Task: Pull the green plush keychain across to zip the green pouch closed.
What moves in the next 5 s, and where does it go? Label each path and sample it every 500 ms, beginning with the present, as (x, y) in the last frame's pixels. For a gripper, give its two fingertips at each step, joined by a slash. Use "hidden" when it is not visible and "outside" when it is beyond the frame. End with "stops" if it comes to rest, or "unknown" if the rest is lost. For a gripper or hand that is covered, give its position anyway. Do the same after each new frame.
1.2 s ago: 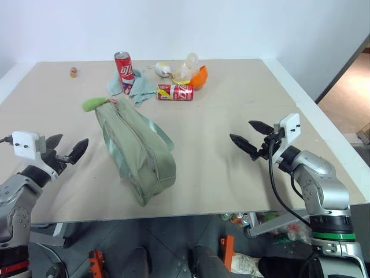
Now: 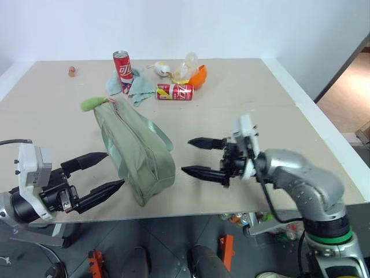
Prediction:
green pouch: (135, 149) (146, 145) (162, 140) (176, 135) (178, 137) (180, 138) (180, 138) (180, 139) (178, 140) stops
green plush keychain: (93, 104) (99, 111) (109, 119) (119, 126) (123, 126) (127, 126) (129, 124) (128, 123) (126, 123) (142, 112) (174, 107)
left gripper: (108, 154)/(125, 181) (113, 150)/(129, 175) (118, 147)/(135, 172) (124, 144)/(142, 169) (132, 142)/(148, 168) (140, 139)/(154, 166) (139, 136)/(153, 161) (123, 127)/(140, 149) (116, 121)/(128, 134) (141, 115)/(144, 119) (174, 107)/(177, 117)
right gripper: (187, 142)/(181, 169) (192, 132)/(186, 151) (204, 119)/(202, 130) (216, 108)/(216, 113) (224, 110)/(220, 122) (232, 111)/(225, 131) (225, 123)/(218, 136) (221, 129)/(216, 134) (219, 131)/(214, 136) (219, 133)/(214, 139) (220, 134)/(215, 140)

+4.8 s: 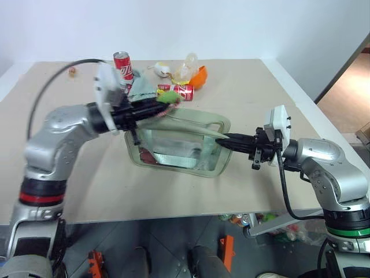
green pouch: (178, 141) (178, 142) (178, 142) (178, 141) (180, 141) (184, 142) (186, 142) (191, 135) (196, 120) (190, 121) (188, 123)
green plush keychain: (168, 98) (177, 114) (168, 112) (168, 110) (170, 109) (172, 110) (178, 106) (211, 86) (261, 79) hidden hidden
left gripper: (166, 101)/(169, 105) (171, 111)/(176, 128) (127, 110)/(140, 127) (126, 121)/(138, 132) (136, 123)/(139, 126) (141, 124)/(144, 126) (143, 123)/(146, 126) (146, 117)/(149, 119) (149, 108)/(154, 110) (143, 111)/(151, 115) (137, 111)/(150, 116)
right gripper: (220, 134)/(215, 140) (219, 135)/(215, 140) (218, 135)/(214, 141) (218, 133)/(213, 141) (212, 118)/(204, 137) (181, 86)/(172, 111) (175, 101)/(170, 111) (209, 82)/(206, 90) (255, 79)/(250, 86) (241, 101)/(237, 109) (242, 100)/(229, 103)

